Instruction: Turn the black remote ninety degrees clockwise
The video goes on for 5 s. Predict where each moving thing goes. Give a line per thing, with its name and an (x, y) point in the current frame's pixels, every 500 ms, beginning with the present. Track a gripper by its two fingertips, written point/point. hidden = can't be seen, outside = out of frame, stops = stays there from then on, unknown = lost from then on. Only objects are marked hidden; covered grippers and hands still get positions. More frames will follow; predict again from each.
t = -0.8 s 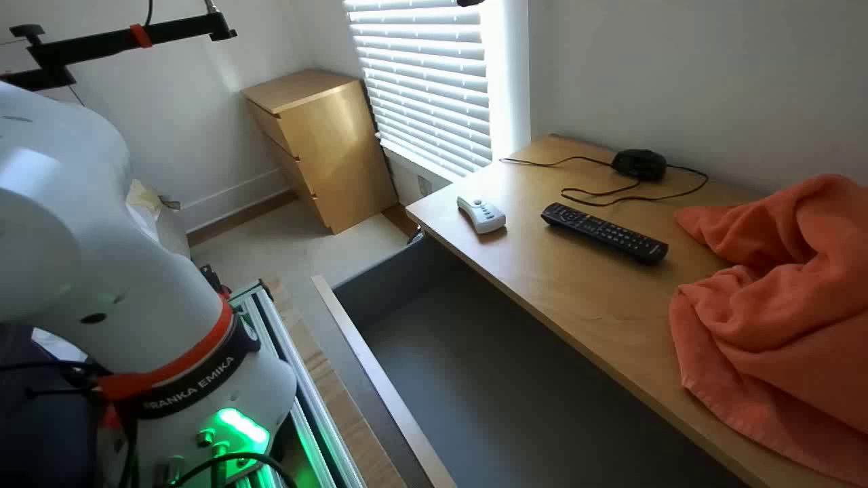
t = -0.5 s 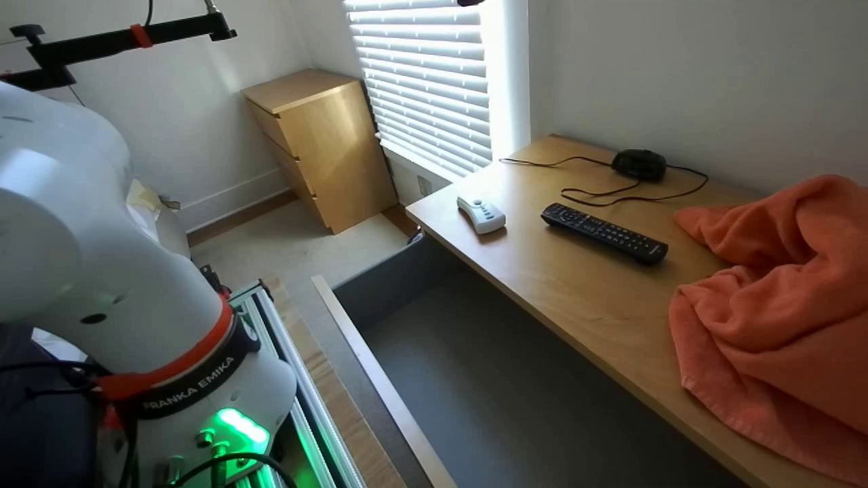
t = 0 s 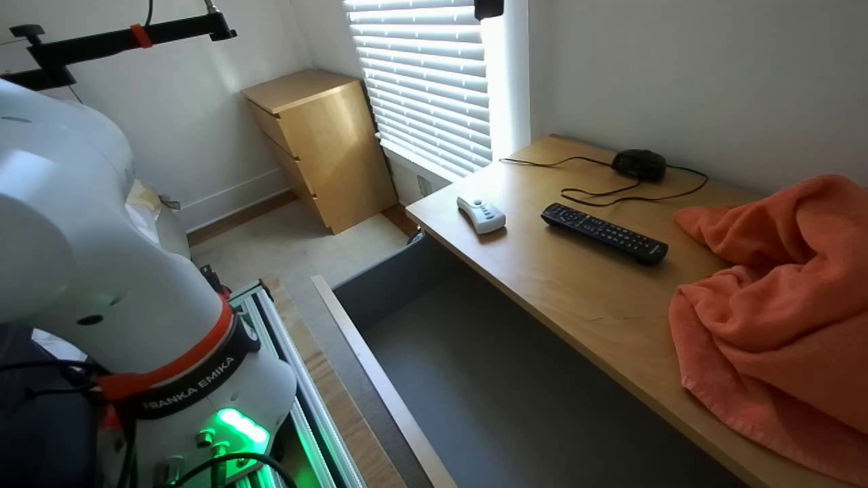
black remote: (604, 232) (604, 232) (604, 232) (604, 232) (604, 232) (604, 232) (604, 232) (605, 231) (606, 231) (612, 234) (621, 240)
gripper: (491, 18)/outside (519, 118)/(502, 81) (538, 179)/(540, 136) (537, 187)/(544, 147) (542, 214)/(556, 185) (574, 222)/(588, 194) (592, 234)/(610, 207) (585, 235)/(606, 211) (587, 234)/(602, 219) (588, 232)/(612, 223) (600, 234)/(632, 232)

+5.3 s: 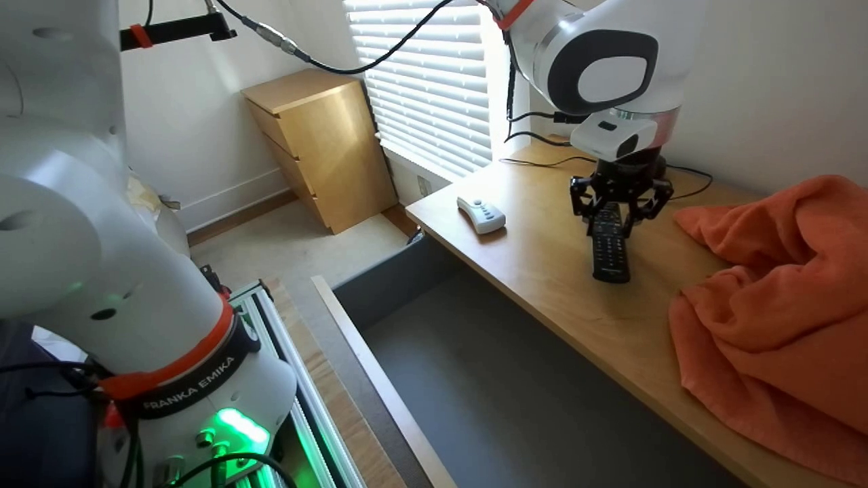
gripper: (590, 234)/(623, 235) (588, 227)/(621, 230) (596, 237)/(629, 243) (596, 237)/(629, 243) (591, 235)/(621, 245) (586, 224)/(627, 240) (588, 212)/(649, 216) (581, 228)/(644, 219) (578, 239)/(630, 221) (570, 252)/(603, 227) (566, 252)/(589, 225)

